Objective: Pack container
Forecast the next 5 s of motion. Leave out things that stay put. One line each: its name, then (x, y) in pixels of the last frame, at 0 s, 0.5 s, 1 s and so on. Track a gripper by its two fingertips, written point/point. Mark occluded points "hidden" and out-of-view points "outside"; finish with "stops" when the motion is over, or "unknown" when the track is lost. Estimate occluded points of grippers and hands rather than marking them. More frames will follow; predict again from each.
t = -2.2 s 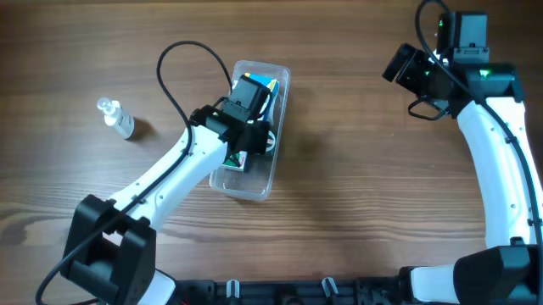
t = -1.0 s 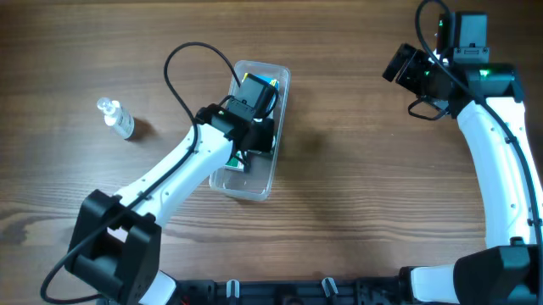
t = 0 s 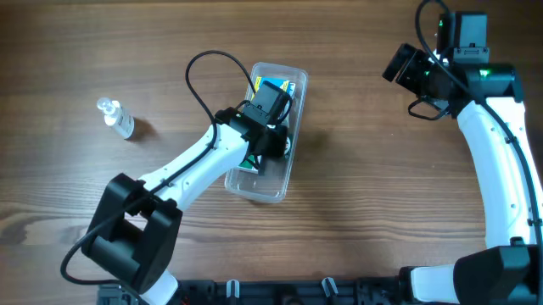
small white spray bottle: (117, 119) (117, 119) (117, 119) (117, 119) (117, 119) (117, 119) (117, 119) (118, 120) (120, 122) (137, 129) (214, 155)
left gripper: (277, 144)/(266, 140) (279, 145)/(269, 140) (284, 146)/(273, 142) (287, 148)/(275, 143) (256, 141)/(239, 139) (204, 130)/(179, 131) (153, 118)/(119, 123) (131, 114)/(99, 120) (128, 115)/(105, 120) (142, 121)/(126, 124) (220, 148)/(204, 146)

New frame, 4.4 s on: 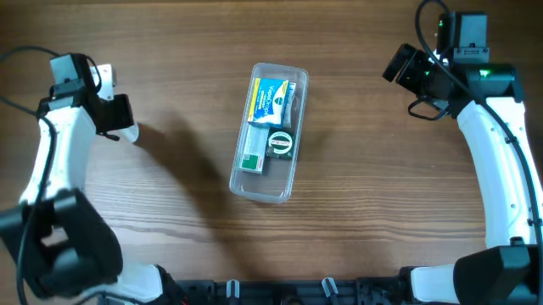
small white spray bottle: (121, 124) (199, 150) (271, 174) hidden (288, 182) stops
left gripper: (126, 115)/(110, 119) (204, 142)/(188, 141) (278, 168)/(263, 163) (294, 170)/(273, 163) (271, 136)/(226, 122) (181, 95)/(119, 95) (181, 96)/(119, 96) (175, 98)/(116, 97) (158, 120)/(106, 116) (168, 170)/(121, 176) (171, 176)/(127, 184)

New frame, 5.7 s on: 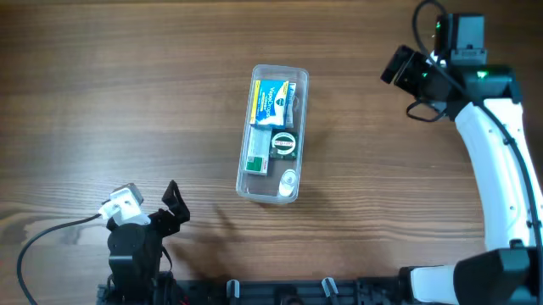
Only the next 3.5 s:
right gripper: (384, 76)/(440, 80) (375, 119)/(432, 117) (375, 155)/(427, 151) (374, 166)/(423, 160) stops

